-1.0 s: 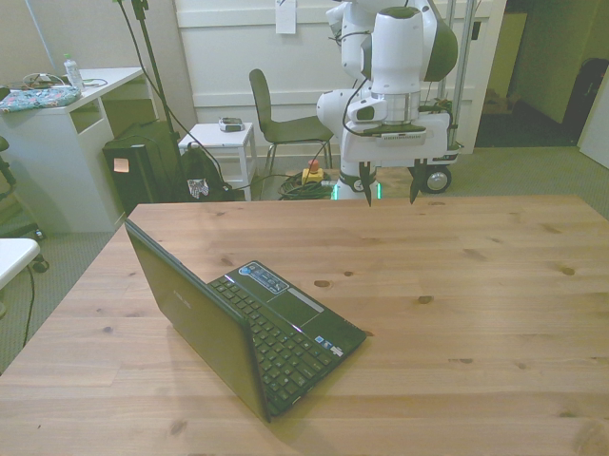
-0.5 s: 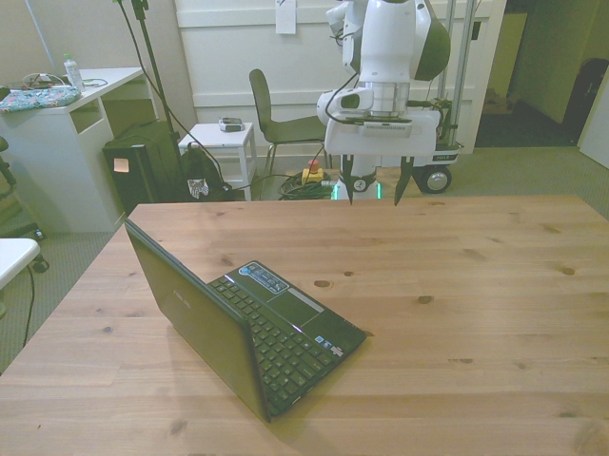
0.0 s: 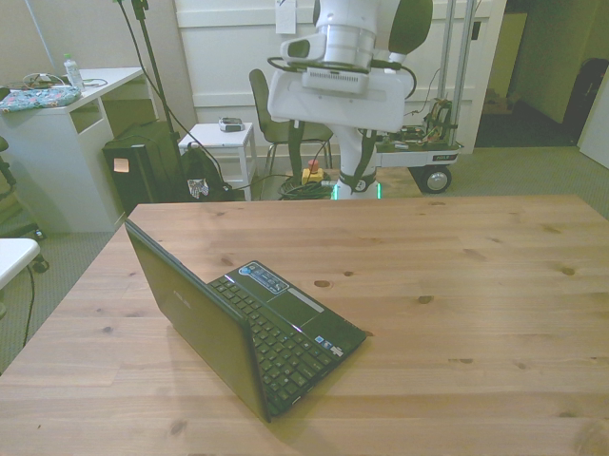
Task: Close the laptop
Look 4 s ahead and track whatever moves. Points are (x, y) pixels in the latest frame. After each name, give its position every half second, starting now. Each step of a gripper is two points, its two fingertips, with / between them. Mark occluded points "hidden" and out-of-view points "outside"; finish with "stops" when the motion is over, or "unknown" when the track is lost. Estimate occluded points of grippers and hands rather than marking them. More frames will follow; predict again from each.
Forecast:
black laptop: (245, 320) (245, 320) (245, 320) (245, 320) (245, 320) (245, 320) (248, 320) (253, 317) (262, 323)
gripper: (301, 182)/(350, 189) (207, 144)/(264, 160) (110, 156)/(156, 180) (71, 191)/(106, 215) (73, 216)/(112, 239) (95, 235)/(129, 255) (146, 262)/(161, 270) (219, 273)/(220, 273) (270, 292)/(270, 292)

